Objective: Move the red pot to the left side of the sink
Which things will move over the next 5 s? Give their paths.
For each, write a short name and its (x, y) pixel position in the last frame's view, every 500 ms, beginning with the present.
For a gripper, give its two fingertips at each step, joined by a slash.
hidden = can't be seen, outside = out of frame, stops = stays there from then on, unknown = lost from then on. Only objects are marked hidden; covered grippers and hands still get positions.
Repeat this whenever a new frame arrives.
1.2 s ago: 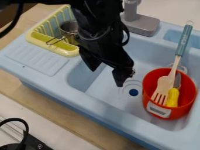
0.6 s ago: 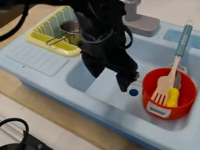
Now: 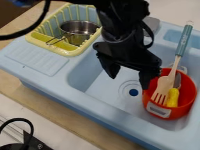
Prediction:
red pot: (169, 92) (169, 92) (169, 92) (169, 92) (165, 96) (160, 94) (153, 90) (141, 82) (125, 73) (134, 71) (143, 69)
fork with teal handle: (172, 68) (172, 68) (172, 68) (172, 68) (174, 73) (169, 71) (160, 63) (144, 55) (123, 49) (128, 48) (132, 46)
knife with yellow handle: (174, 92) (174, 92) (174, 92) (174, 92) (167, 97) (161, 96) (154, 91) (142, 82) (126, 71) (134, 69) (143, 67)
black robot gripper: (113, 79)/(145, 90) (129, 86)/(163, 97) (128, 91)/(161, 101) (122, 92)/(155, 99) (127, 99)/(145, 101) (128, 102)/(138, 101) (123, 102)/(132, 98) (115, 98)/(123, 93) (106, 94)/(112, 87) (118, 91)/(124, 84) (130, 88)/(135, 82)

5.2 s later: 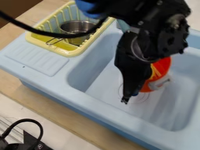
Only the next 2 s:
red pot: (147, 68) (139, 69) (133, 66) (132, 63) (132, 65)
fork with teal handle: (134, 45) (123, 45) (116, 43) (115, 40) (116, 39)
knife with yellow handle: (146, 66) (140, 68) (134, 65) (132, 62) (132, 63)
black robot gripper: (135, 87)/(139, 81) (130, 87)/(134, 81) (125, 83)/(130, 75) (124, 81)/(129, 66) (123, 84)/(132, 62)

